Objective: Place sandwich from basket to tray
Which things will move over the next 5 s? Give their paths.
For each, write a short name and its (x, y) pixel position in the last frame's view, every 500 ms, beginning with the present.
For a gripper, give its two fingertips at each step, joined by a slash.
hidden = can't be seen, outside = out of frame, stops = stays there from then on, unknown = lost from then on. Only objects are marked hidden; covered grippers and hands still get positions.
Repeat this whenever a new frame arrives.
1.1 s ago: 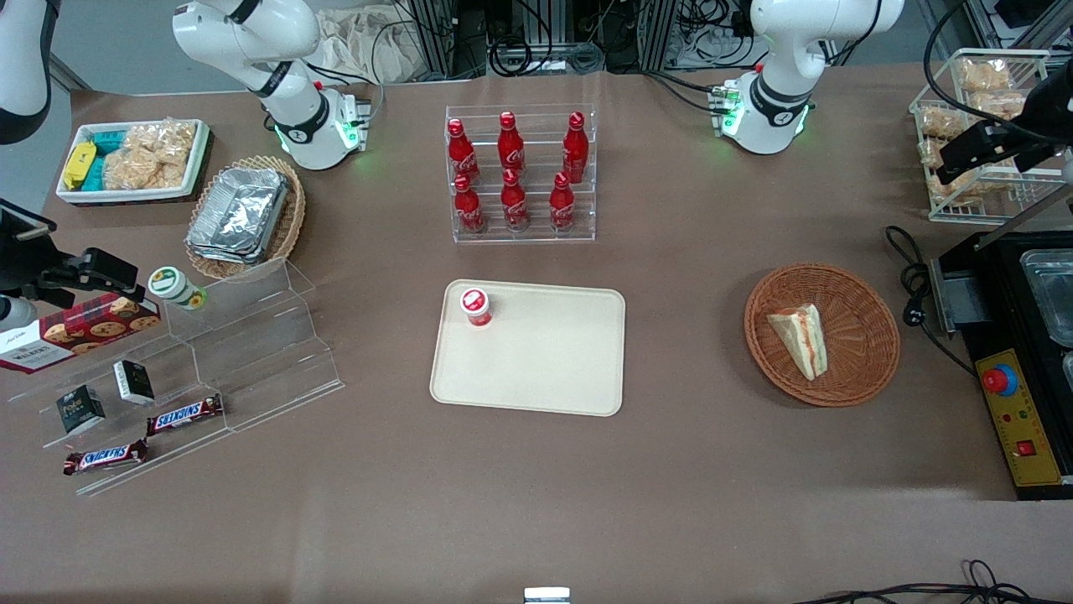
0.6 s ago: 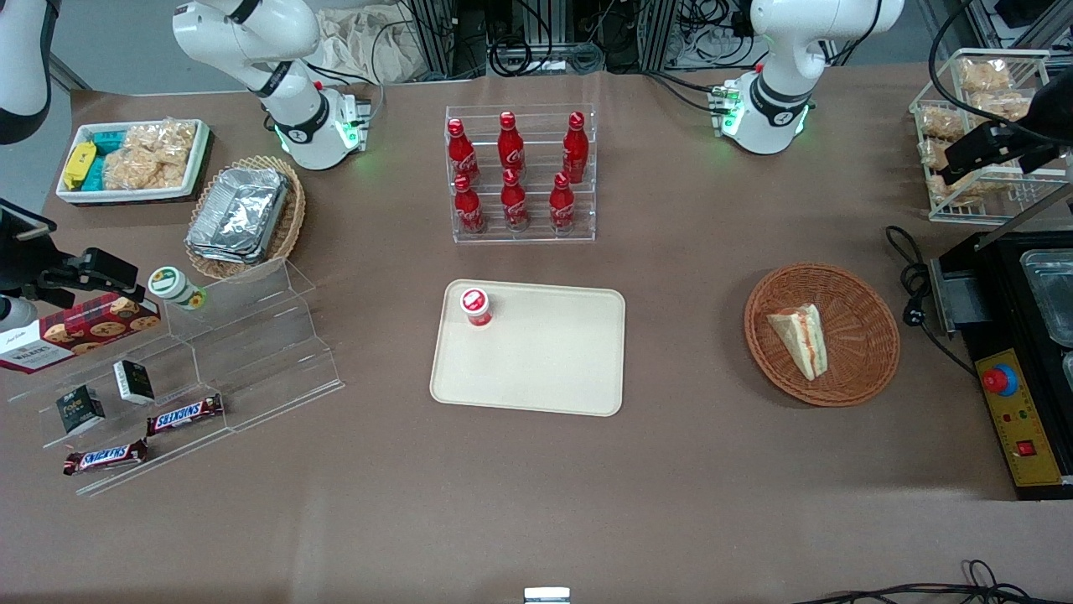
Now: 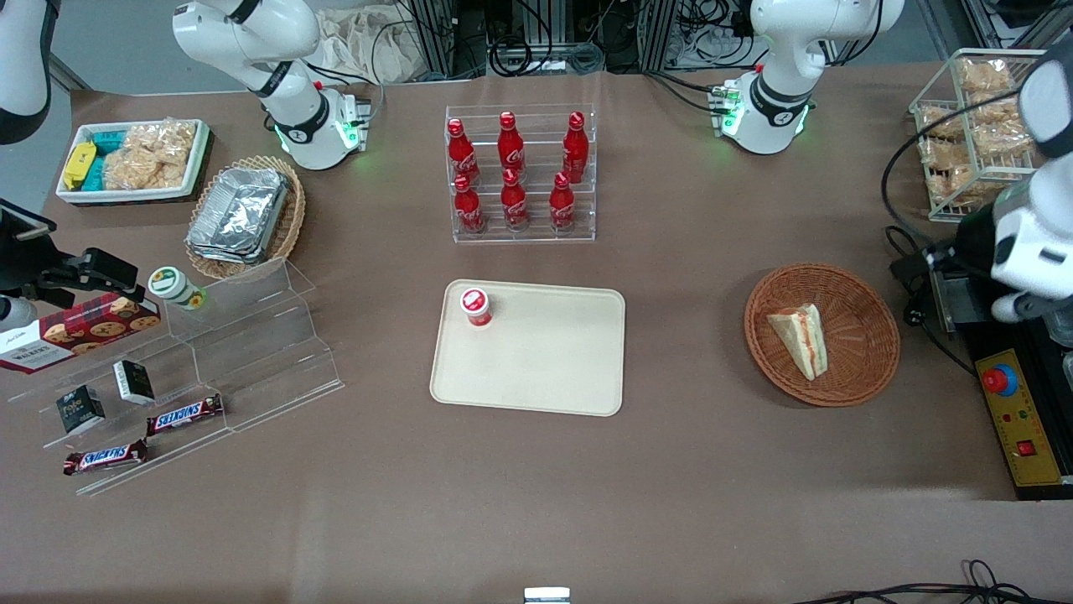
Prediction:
wrapped triangular sandwich: (801, 339) (801, 339) (801, 339) (806, 343) (833, 339) (845, 290) (732, 258) (600, 315) hidden hidden (572, 346)
gripper: (900, 281)/(956, 260) (830, 348)/(872, 322) (790, 350)/(827, 326) (789, 344)/(815, 328) (830, 348)/(840, 342) (860, 285)/(872, 279) (703, 218)/(716, 214) (596, 291)/(608, 289) (580, 344)/(590, 342) (558, 347)/(583, 341) (594, 376)/(637, 346)

